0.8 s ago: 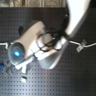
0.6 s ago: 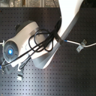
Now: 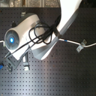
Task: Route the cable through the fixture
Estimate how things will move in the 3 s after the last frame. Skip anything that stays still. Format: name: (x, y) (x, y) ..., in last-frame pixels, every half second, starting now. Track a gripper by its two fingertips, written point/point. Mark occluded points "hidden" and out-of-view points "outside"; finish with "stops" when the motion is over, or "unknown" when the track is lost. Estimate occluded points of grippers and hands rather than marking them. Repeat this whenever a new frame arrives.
robot gripper: (28, 41)/(28, 43) (27, 39)/(27, 41) (24, 37)/(25, 39) (22, 38)/(23, 40) (22, 41)/(23, 42) (22, 41)/(23, 42) (22, 41)/(24, 42)

